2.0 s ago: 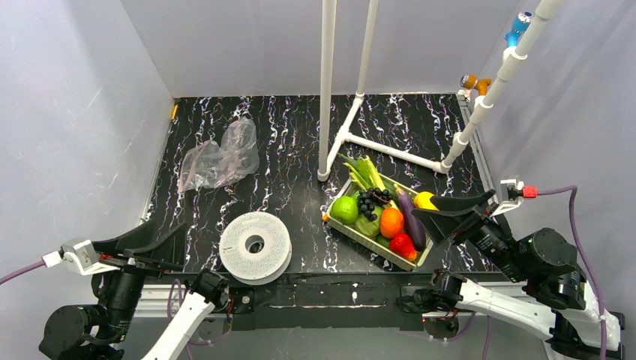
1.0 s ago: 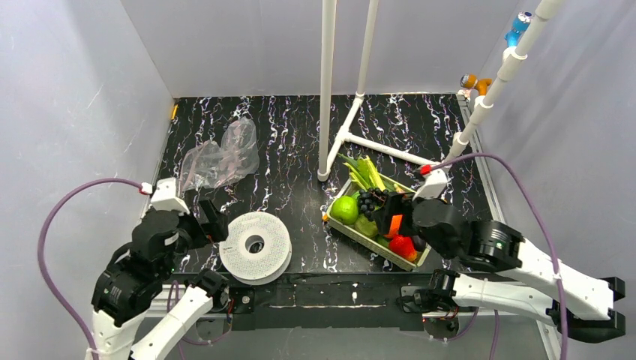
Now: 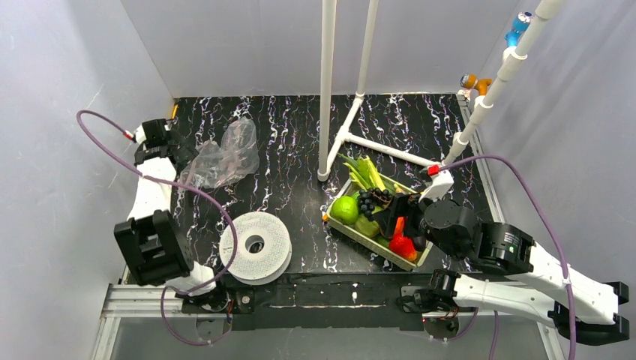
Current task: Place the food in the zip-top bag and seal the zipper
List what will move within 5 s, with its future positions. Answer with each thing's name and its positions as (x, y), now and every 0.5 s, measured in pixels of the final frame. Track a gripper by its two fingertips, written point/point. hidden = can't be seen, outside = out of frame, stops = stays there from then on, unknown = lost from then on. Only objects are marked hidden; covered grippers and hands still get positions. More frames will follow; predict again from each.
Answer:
clear zip-top bag: (221, 159) (224, 161) (225, 155) (225, 155) (230, 155) (245, 159) (260, 190) (275, 220) (287, 237) (303, 235) (309, 246)
robot's left gripper: (170, 177)/(192, 157) (182, 187)/(200, 168) (176, 193)/(189, 169) (192, 201)/(196, 176) (199, 179)/(200, 171) (218, 146)/(218, 146) (223, 168)/(223, 168) (238, 208)/(238, 208) (257, 216)/(257, 216) (279, 211)/(279, 211) (284, 225)/(284, 225)
robot's right gripper: (374, 214)/(404, 210) (359, 216)/(389, 210) (360, 216)/(389, 211) (356, 218)/(385, 212) (355, 220)/(383, 215) (346, 222)/(376, 216) (348, 221)/(377, 214) (325, 225)/(354, 214) (330, 219)/(359, 210) (319, 211)/(347, 200) (311, 194)/(323, 167)

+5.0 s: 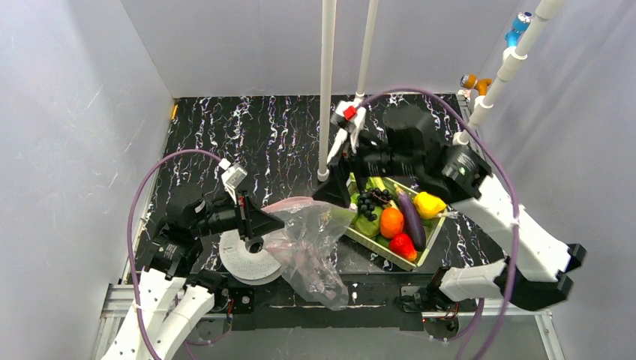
clear zip-top bag: (309, 246) (307, 249) (308, 238) (322, 199) (300, 210) (292, 213) (288, 215) (286, 212) (281, 211) (275, 209) (269, 202)
robot's left gripper: (284, 224)/(284, 224) (284, 227)/(284, 227) (276, 214)/(283, 220) (239, 207)/(254, 203) (254, 224)/(265, 214) (256, 215)/(267, 203) (262, 215)/(270, 206) (266, 210)/(266, 210) (257, 205)/(257, 205) stops
robot's right gripper: (312, 195)/(325, 168) (300, 214)/(304, 202) (310, 225)/(310, 225) (310, 186)/(310, 186) (283, 214)/(283, 214) (275, 216)/(275, 216) (271, 226)/(271, 226) (269, 235)/(287, 220) (283, 215)/(310, 197) (259, 217)/(284, 200) (262, 206)/(281, 195)

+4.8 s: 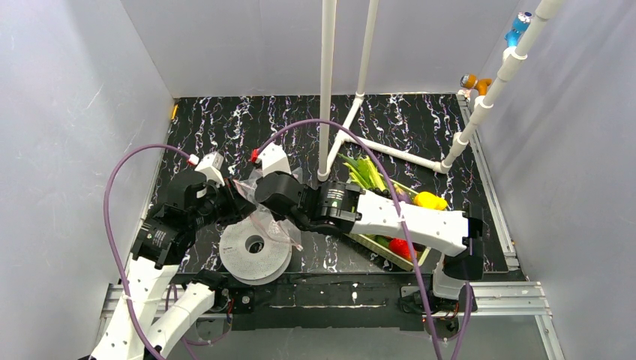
clear zip-top bag: (270, 206) (267, 196) (258, 181) (251, 177) (254, 185) (258, 186) stops
robot's left gripper: (256, 206)/(256, 206) (253, 202)/(258, 202) (244, 194)/(254, 193) (224, 161)/(224, 161) (252, 185)/(252, 185) (265, 187)/(265, 187) stops
robot's right gripper: (270, 200)/(277, 196) (268, 199)/(268, 199) (259, 176)/(259, 176) (268, 172)/(268, 172) (276, 190)/(279, 191) (297, 197)/(320, 193) (331, 204)/(358, 195) (333, 210)/(359, 198) (331, 214)/(356, 201) (334, 218)/(358, 206) (341, 210)/(353, 204)

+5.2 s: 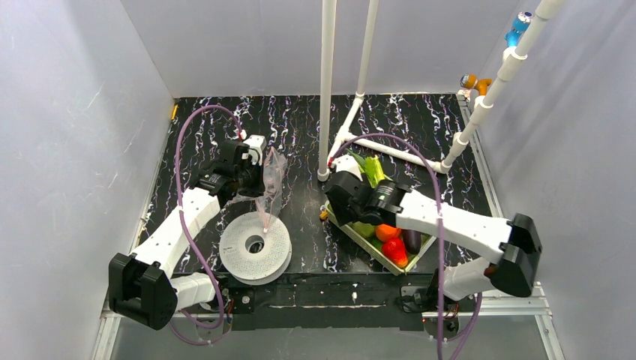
red pepper: (395, 249) (395, 250) (395, 250) (395, 250) (395, 250) (379, 237) (322, 207) (277, 183) (279, 179) (275, 179) (275, 195)
robot's right gripper: (341, 213)/(363, 204) (381, 238)/(413, 240) (385, 240)/(414, 245) (382, 242)/(409, 246) (384, 244)/(405, 245) (380, 229)/(401, 229) (301, 197)/(318, 195) (264, 167)/(277, 173) (273, 161)/(286, 171) (266, 168)/(283, 173) (264, 181)/(291, 179)

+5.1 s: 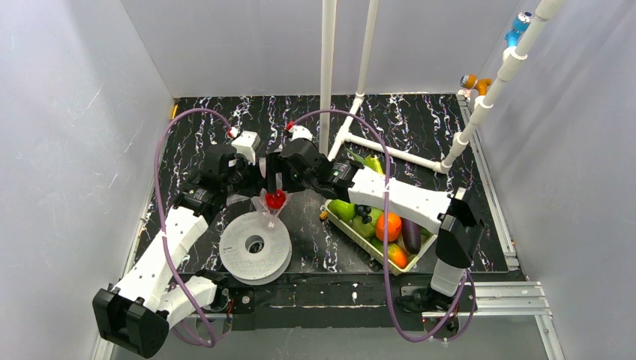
clear zip-top bag: (264, 186) (265, 185) (264, 182) (256, 178) (248, 180) (249, 181) (250, 182) (253, 176) stops
red pepper: (275, 199) (271, 196) (269, 193) (258, 193) (249, 199) (251, 199) (243, 196) (245, 187) stops
bunch of dark grapes: (369, 206) (369, 206) (369, 206) (369, 206) (369, 206) (369, 206) (369, 206) (369, 206) (369, 205) (367, 200) (346, 191)
robot's left gripper: (266, 181)/(266, 181) (266, 181)/(266, 181) (265, 180)/(265, 180) (250, 174)/(250, 174) (222, 171)/(222, 171) (235, 195)/(235, 195) (244, 180)/(244, 180) (248, 180)/(248, 180) (250, 180)/(250, 180) stops
robot's right gripper: (265, 183)/(292, 180) (281, 185)/(305, 182) (278, 197)/(281, 196) (271, 174)/(271, 174) (267, 185)/(267, 185) (268, 190)/(268, 190) (311, 202)/(330, 199) (360, 215)/(389, 214) (359, 216)/(375, 214) (368, 204)/(369, 204) (357, 184)/(357, 184)

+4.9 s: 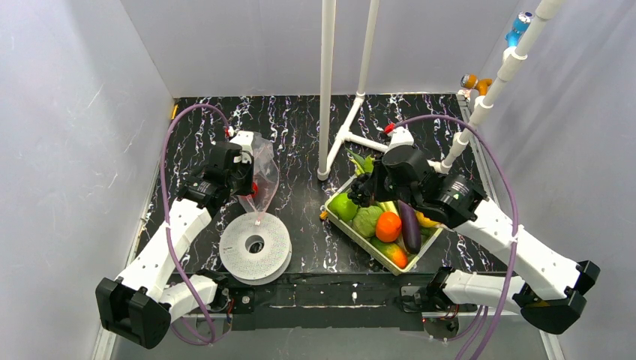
clear zip-top bag: (255, 176) (255, 174) (253, 174) (253, 178) (238, 184) stops
red pepper: (247, 188) (249, 188) (252, 189) (248, 190) (237, 205) (235, 206) (231, 207) stops
bunch of dark grapes: (363, 191) (300, 192) (264, 176) (261, 174) (260, 179) (257, 187) (252, 191) stops
robot's right gripper: (367, 185)/(368, 185) (305, 183)/(305, 183) (266, 166)/(266, 166) (259, 159)/(260, 159) (255, 165)/(255, 165) (257, 183)/(269, 180) (295, 190)/(314, 184) (362, 213)/(393, 212) (377, 215)/(407, 222) (375, 220)/(402, 228) (379, 221)/(400, 227)

